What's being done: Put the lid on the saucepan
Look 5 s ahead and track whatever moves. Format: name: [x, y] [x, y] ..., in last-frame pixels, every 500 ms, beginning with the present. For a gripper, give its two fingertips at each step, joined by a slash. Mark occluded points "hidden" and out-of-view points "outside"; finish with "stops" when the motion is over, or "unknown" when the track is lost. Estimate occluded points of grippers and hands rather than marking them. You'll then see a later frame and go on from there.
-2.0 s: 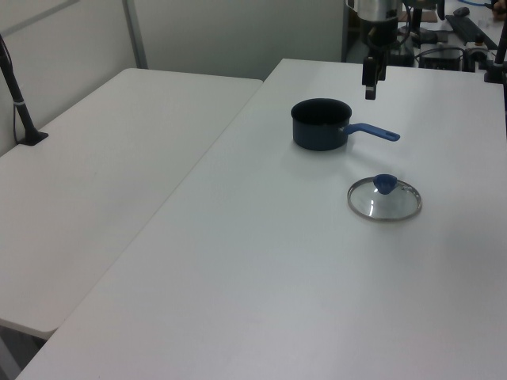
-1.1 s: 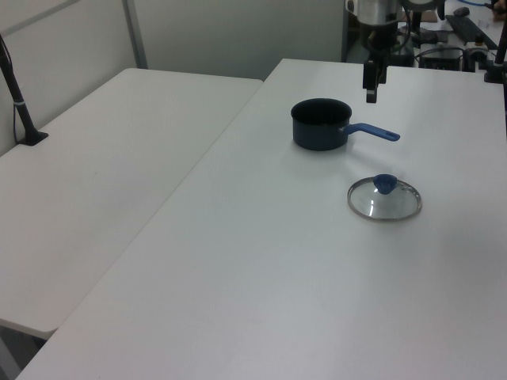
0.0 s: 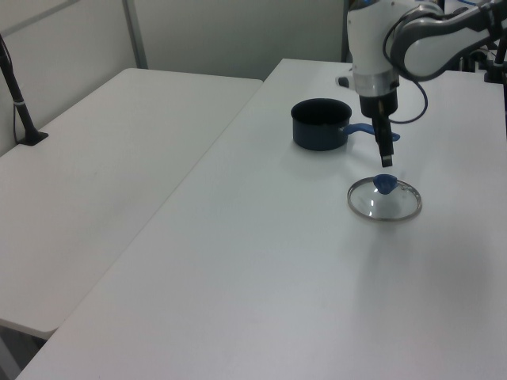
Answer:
glass lid with blue knob: [385, 197] [385, 197] [385, 197] [385, 197] [385, 197] [385, 197] [385, 197] [385, 197] [385, 197] [382, 194] [377, 181]
gripper: [382, 146]/[387, 167] [383, 169]/[391, 191] [380, 180]/[389, 201] [379, 176]/[389, 196] [383, 171]/[394, 191] [389, 173]/[400, 193] [386, 176]/[397, 197] [383, 177]/[393, 196] [384, 179]/[391, 195] [383, 179]/[389, 194] [378, 162]/[384, 177]

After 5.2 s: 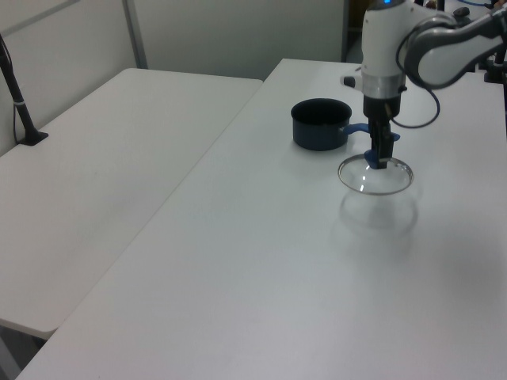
glass lid with blue knob: [375, 173] [367, 154] [359, 136] [348, 117] [339, 111] [337, 110] [330, 110] [324, 109] [320, 105] [322, 107] [324, 110]
gripper: [376, 154]/[381, 169] [368, 133]/[372, 148] [363, 116]/[365, 130] [352, 99]/[351, 111] [343, 94]/[340, 107] [345, 92]/[340, 103] [336, 96]/[328, 108] [332, 93]/[322, 104] [329, 91]/[317, 101] [331, 92]/[319, 102] [331, 95]/[320, 106]

